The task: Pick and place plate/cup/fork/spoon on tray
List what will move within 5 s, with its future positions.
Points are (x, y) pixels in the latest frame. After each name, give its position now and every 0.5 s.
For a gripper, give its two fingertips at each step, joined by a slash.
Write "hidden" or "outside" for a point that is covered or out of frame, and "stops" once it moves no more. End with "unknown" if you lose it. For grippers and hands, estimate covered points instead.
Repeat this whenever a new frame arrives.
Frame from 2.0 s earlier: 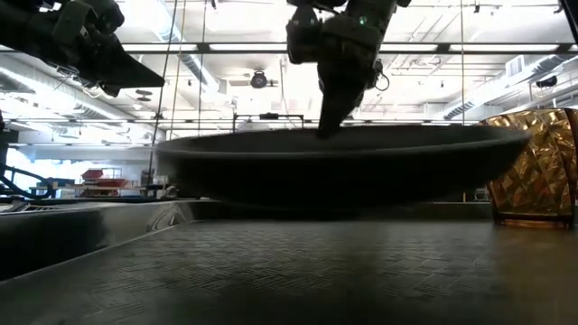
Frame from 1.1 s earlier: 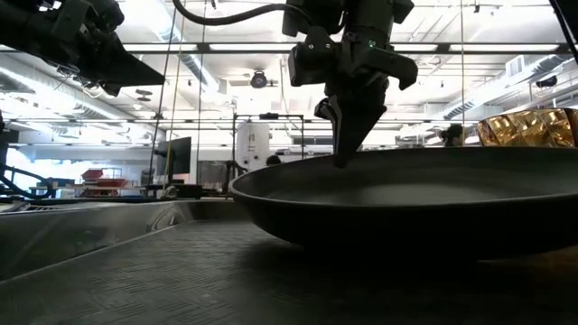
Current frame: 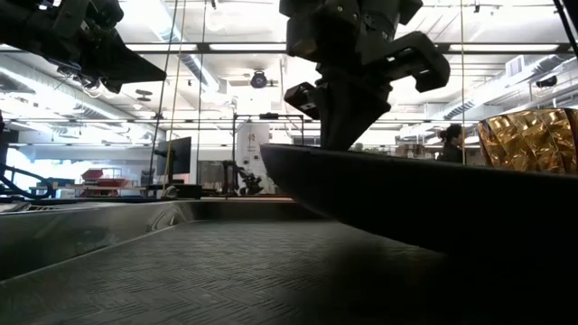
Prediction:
dark round plate: (461, 203) (461, 206) (452, 208) (452, 208) (452, 208) (445, 208) (440, 208) stops
robot's left gripper: (166, 76)/(166, 76) (167, 76)/(166, 76) (166, 75)/(166, 75) (166, 72)/(166, 72) (166, 73)/(166, 72) (166, 73)/(166, 72) (166, 73)/(166, 72) (160, 65)/(159, 63) (31, 116)/(30, 113) (32, 119)/(32, 117) (25, 137)/(25, 135)
robot's right gripper: (328, 159)/(326, 159) (330, 158)/(324, 159) (316, 136)/(306, 138) (284, 163)/(281, 163) (270, 197)/(267, 189) (279, 199)/(275, 188) (280, 198)/(279, 187) (279, 136)/(282, 132) (288, 123)/(290, 117) (287, 121)/(289, 114) (277, 119)/(279, 112)

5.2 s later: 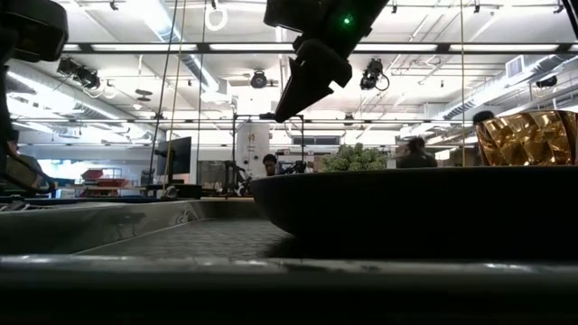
fork with orange handle: (9, 209) (9, 209) (9, 209) (9, 209) (9, 209) (9, 209) (9, 209) (25, 209) (70, 205) (114, 180) (162, 187)
robot's left gripper: outside outside outside outside outside outside outside outside (6, 233)/(10, 233) (107, 121)/(110, 120) (223, 193)/(226, 192)
robot's right gripper: (278, 120)/(279, 113) (276, 133)/(278, 123) (271, 129)/(272, 119) (269, 129)/(270, 120) (266, 127)/(267, 119) (265, 126)/(265, 118) (265, 126)/(265, 119) (284, 67)/(283, 65) (329, 16)/(325, 19) (346, 2)/(341, 7) (349, 3)/(343, 7)

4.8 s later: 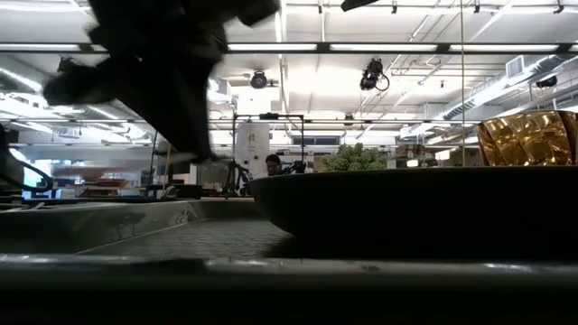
dark round plate: (438, 208) (452, 208) (461, 208) (488, 208) (493, 208) (495, 208) (500, 208) stops
fork with orange handle: (140, 165) (194, 218) (219, 234) (282, 214) (300, 206) (336, 181) (349, 164) (377, 101) (361, 14) (357, 35) (329, 125)
robot's left gripper: (202, 162)/(206, 161) (246, 202)/(249, 200) (268, 222)/(272, 220) (312, 201)/(316, 199) (331, 187)/(334, 185) (355, 162)/(358, 160) (365, 142)/(368, 140) (388, 84)/(391, 81) (375, 33)/(379, 29) (393, 26)/(397, 23) (292, 153)/(296, 152)
robot's right gripper: (348, 4)/(343, 8) (348, 2)/(343, 7) outside/(345, 4) outside outside outside outside outside outside outside outside

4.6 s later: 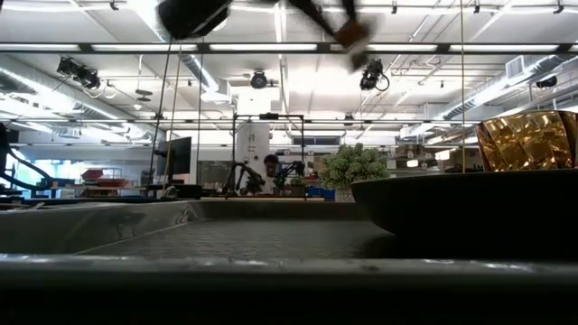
dark round plate: (502, 208) (502, 208) (510, 208) (520, 209) stops
fork with orange handle: (356, 40) (323, 146) (326, 220) (352, 233) (351, 234) (350, 235) (358, 236) (368, 237) (371, 238) (373, 239) (376, 239)
robot's left gripper: (363, 60)/(367, 58) (288, 181)/(292, 180) (335, 222)/(339, 221) (358, 224)/(363, 223) (333, 227)/(365, 220) (308, 215)/(333, 211) (321, 254)/(348, 250) (352, 250)/(381, 244) (372, 248)/(403, 240) (391, 242)/(423, 233) (403, 247)/(429, 239)

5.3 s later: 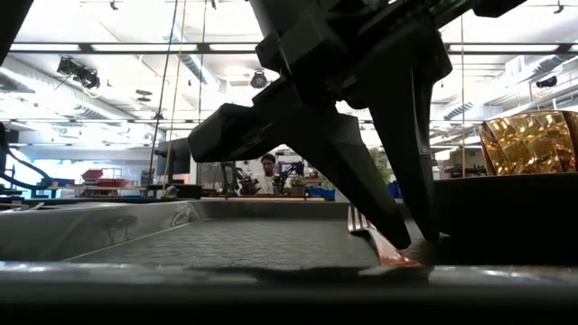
fork with orange handle: (376, 239) (376, 239) (376, 239) (389, 239) (389, 239) (389, 239) (389, 239) (385, 239) (375, 239) stops
robot's left gripper: (409, 242)/(435, 234) (349, 212)/(367, 208) (347, 238)/(362, 237) (349, 240)/(364, 239) (383, 229)/(401, 225) (403, 220)/(422, 217) (390, 220)/(406, 218) (374, 229)/(387, 228) (365, 227)/(372, 227) (339, 163)/(346, 162) (125, 148)/(138, 153)

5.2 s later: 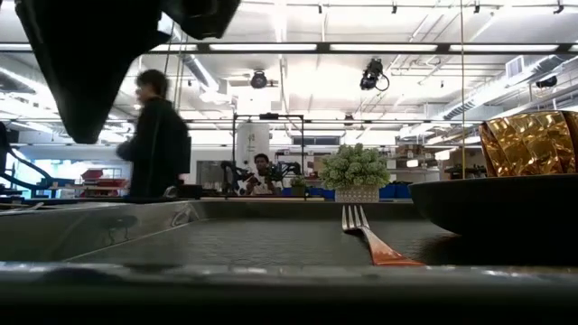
spoon with wooden handle: (20, 209) (20, 209) (20, 209) (20, 209) (20, 209) (18, 209) (13, 209) (23, 208) (49, 188) (123, 169) (206, 162)
robot's left gripper: (82, 141)/(91, 147) (105, 107)/(109, 110) outside outside outside outside outside outside (37, 199)/(47, 196) (162, 163)/(170, 158) (242, 161)/(249, 156)

